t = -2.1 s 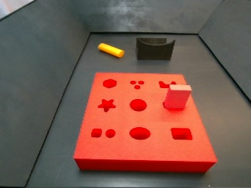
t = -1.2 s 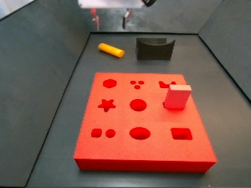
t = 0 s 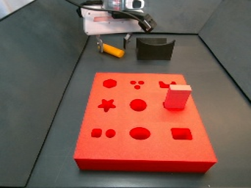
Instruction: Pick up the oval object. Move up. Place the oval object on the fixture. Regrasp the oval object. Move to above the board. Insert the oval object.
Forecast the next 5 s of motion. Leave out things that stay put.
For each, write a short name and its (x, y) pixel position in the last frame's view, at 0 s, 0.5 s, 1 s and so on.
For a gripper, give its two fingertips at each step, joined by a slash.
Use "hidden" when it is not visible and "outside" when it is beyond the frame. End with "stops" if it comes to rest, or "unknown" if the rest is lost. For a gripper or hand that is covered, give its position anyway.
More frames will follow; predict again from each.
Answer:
yellow oval peg: (111, 50) (111, 51) (111, 51) (111, 51) (112, 50) (113, 47) (113, 40) (114, 28) (113, 15) (113, 7) (118, 4)
gripper: (124, 50)/(104, 52) (123, 50)/(103, 54) (121, 51)/(101, 55) (115, 52)/(106, 54) (116, 51)/(107, 53) (118, 51)/(109, 53) (118, 41)/(109, 43) (119, 29)/(109, 31) (118, 16)/(108, 18) (118, 2)/(106, 3) (125, 7)/(113, 7)

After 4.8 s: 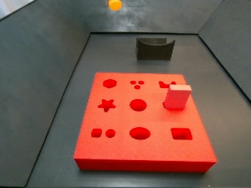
yellow oval peg: (114, 3) (125, 5) (135, 7) (145, 2) (152, 0) (157, 1) (158, 6) (157, 25) (156, 41) (154, 43) (154, 43)
gripper: (121, 5)/(109, 6) (132, 9)/(120, 9) (143, 11)/(130, 11) (152, 7)/(140, 7) (159, 5)/(147, 6) (166, 5)/(154, 5) (165, 11)/(153, 11) (163, 31)/(152, 31) (161, 46)/(151, 46) (170, 38)/(147, 38) (174, 20)/(149, 20)

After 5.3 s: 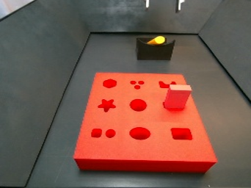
yellow oval peg: (154, 43) (154, 43) (154, 43) (154, 43) (154, 43) (154, 43) (154, 43) (154, 43) (154, 43) (154, 42) (153, 38)
gripper: (177, 12)/(150, 11) (181, 1)/outside (179, 2)/outside (178, 1)/outside outside outside outside (168, 19)/(144, 19) (166, 34)/(143, 35) (166, 42)/(144, 42) (160, 42)/(150, 42)

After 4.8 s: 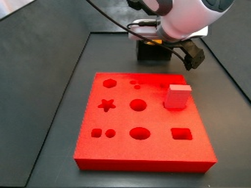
yellow oval peg: (153, 42) (153, 31) (153, 13) (152, 0) hidden hidden hidden hidden (127, 3) (127, 16) (130, 53)
gripper: (166, 42)/(144, 42) (159, 32)/(149, 33) (159, 11)/(148, 12) outside outside outside outside outside outside outside (146, 59)/(117, 58)

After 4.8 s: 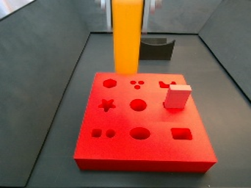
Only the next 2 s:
yellow oval peg: (127, 35) (133, 79) (137, 103) (140, 111) (144, 115)
gripper: (144, 32)/(116, 30) (152, 86)/(125, 84) (150, 98)/(125, 95) (157, 108)/(134, 105) (156, 111)/(133, 107)

